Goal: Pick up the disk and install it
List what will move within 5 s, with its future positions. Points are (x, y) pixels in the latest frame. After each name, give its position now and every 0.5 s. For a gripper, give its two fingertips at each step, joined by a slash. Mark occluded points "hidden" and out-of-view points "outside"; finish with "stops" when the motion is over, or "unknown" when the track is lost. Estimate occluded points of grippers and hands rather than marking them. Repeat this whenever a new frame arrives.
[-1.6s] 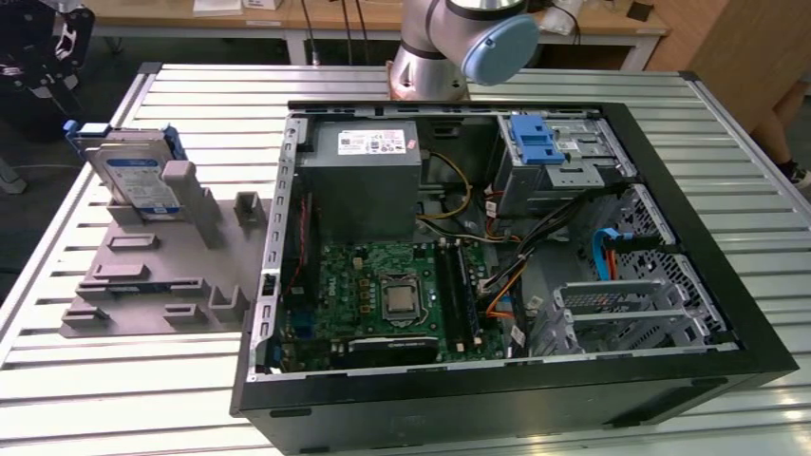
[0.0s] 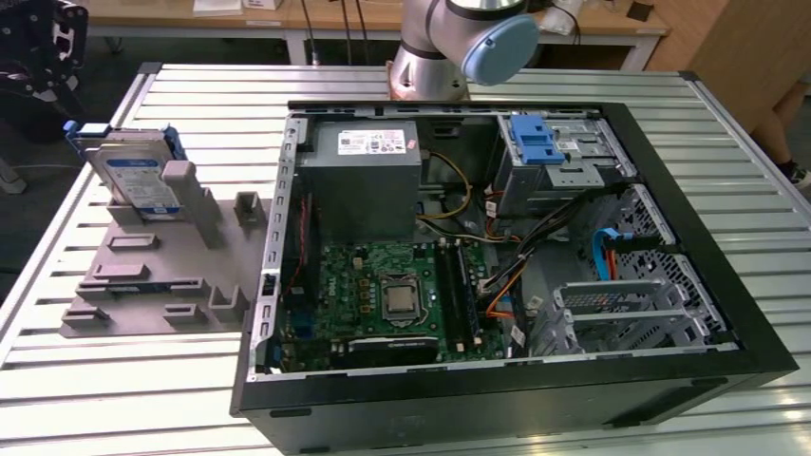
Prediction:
gripper: (76, 114)/(76, 114) (76, 115)/(76, 115) (77, 116)/(76, 116) (77, 118)/(77, 118) (78, 118)/(76, 120) (84, 113)/(72, 126) (91, 110)/(69, 135) (96, 110)/(72, 138) (98, 113)/(77, 141) (101, 117)/(82, 145) (104, 119)/(86, 147)

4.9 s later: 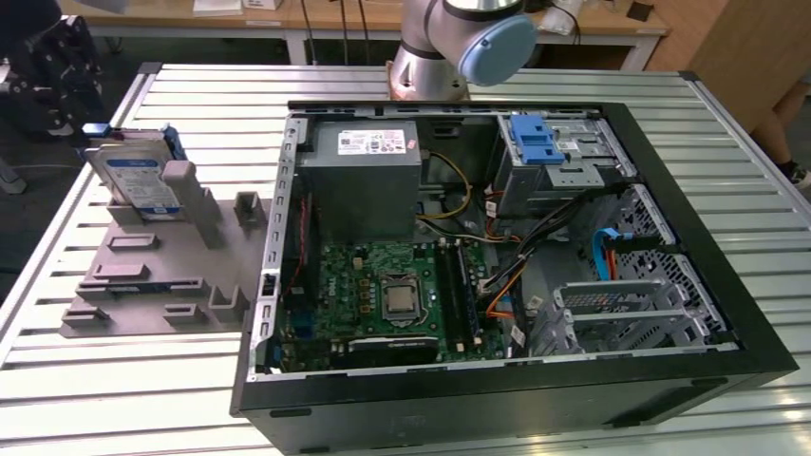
gripper: (104, 119)/(85, 147) (105, 121)/(87, 149) (108, 127)/(90, 155) (112, 132)/(95, 160) (113, 136)/(99, 159) (115, 140)/(102, 163) stops

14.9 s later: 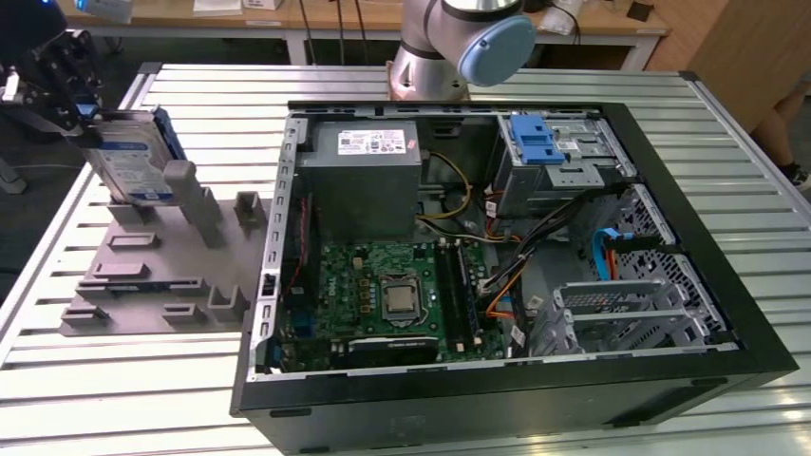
hard disk in blue caddy: (128, 156) (126, 153) (125, 150) (123, 147) (122, 144) (120, 140) (117, 137) (115, 133) (113, 129) stops
gripper: (104, 132)/(94, 147) (103, 130)/(93, 145) (101, 128)/(91, 143) (98, 123)/(88, 138) (95, 118)/(85, 133) (92, 114)/(82, 129) (89, 109)/(78, 124) (86, 104)/(74, 119) (83, 100)/(72, 115) (80, 95)/(69, 110) (79, 93)/(67, 108)

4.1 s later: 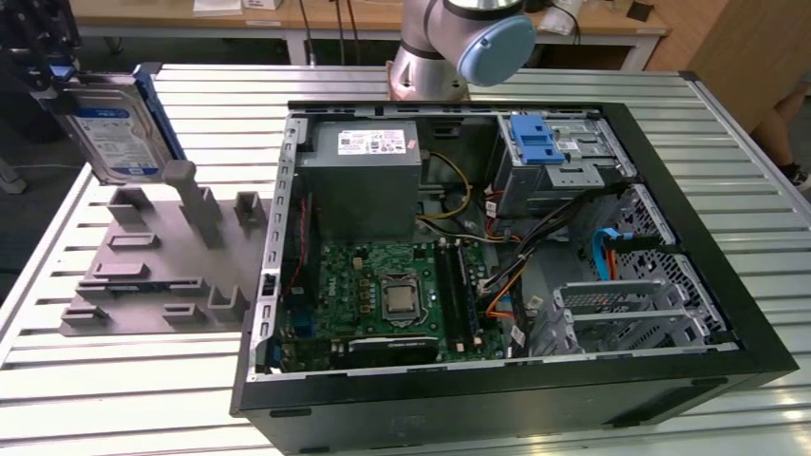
hard disk in blue caddy: (113, 128) (112, 126) (111, 123) (110, 121) (109, 119) (108, 116) (107, 114) (105, 111) (101, 105) (97, 97) (94, 90)
gripper: (83, 99)/(71, 114) (80, 94)/(68, 109) (79, 93)/(67, 108) (78, 92)/(67, 107) (78, 92)/(67, 107) (77, 90)/(65, 106) (74, 86)/(62, 101) (71, 81)/(59, 96) (67, 75)/(55, 90) (62, 67)/(49, 82) (56, 57)/(43, 72)

